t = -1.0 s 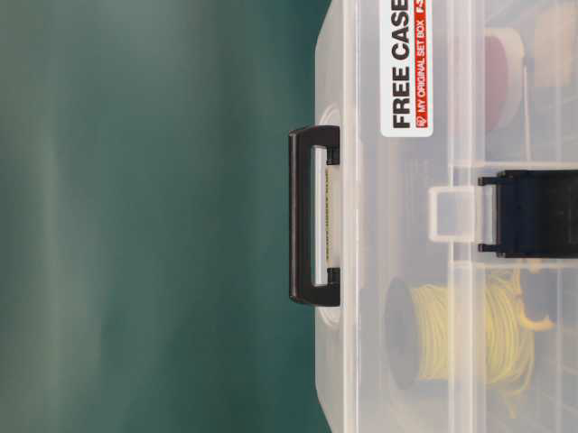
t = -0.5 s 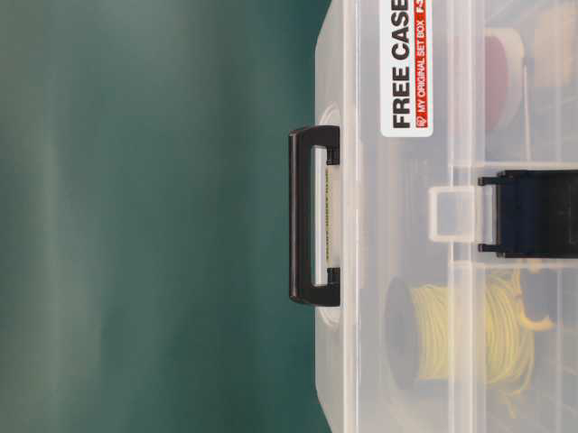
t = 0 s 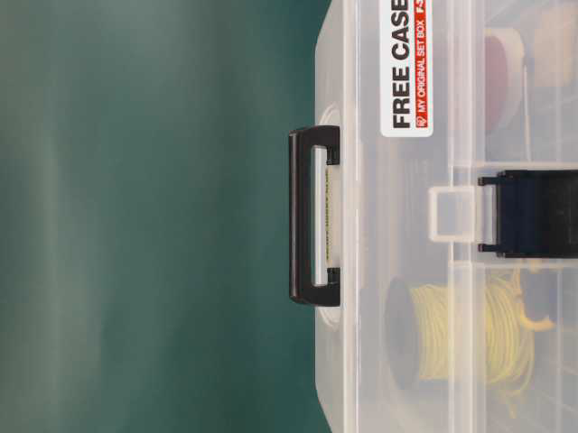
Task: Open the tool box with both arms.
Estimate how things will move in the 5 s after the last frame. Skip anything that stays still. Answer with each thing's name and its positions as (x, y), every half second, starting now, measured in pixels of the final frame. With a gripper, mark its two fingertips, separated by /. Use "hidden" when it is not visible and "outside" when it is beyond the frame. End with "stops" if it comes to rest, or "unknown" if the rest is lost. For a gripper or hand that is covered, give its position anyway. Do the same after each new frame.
translucent plastic tool box: (448, 216) (448, 216) (448, 216) (446, 216) (439, 216) (430, 216) (418, 216) (405, 216) (393, 216) (388, 216) (383, 216)

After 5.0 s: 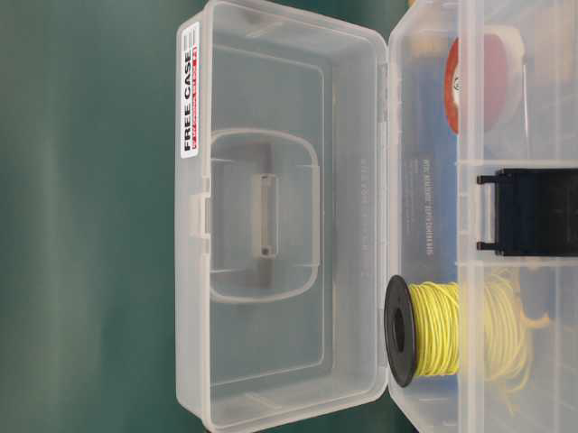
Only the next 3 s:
translucent plastic tool box: (383, 216) (382, 216) (387, 217) (387, 217) (423, 217) stops
left gripper: outside outside (218, 414)/(227, 418) (228, 419)/(239, 422) outside outside (293, 413)/(306, 421)
right gripper: outside (247, 21)/(257, 18) (247, 42)/(257, 38) (250, 44)/(260, 40) outside outside (303, 26)/(313, 17)

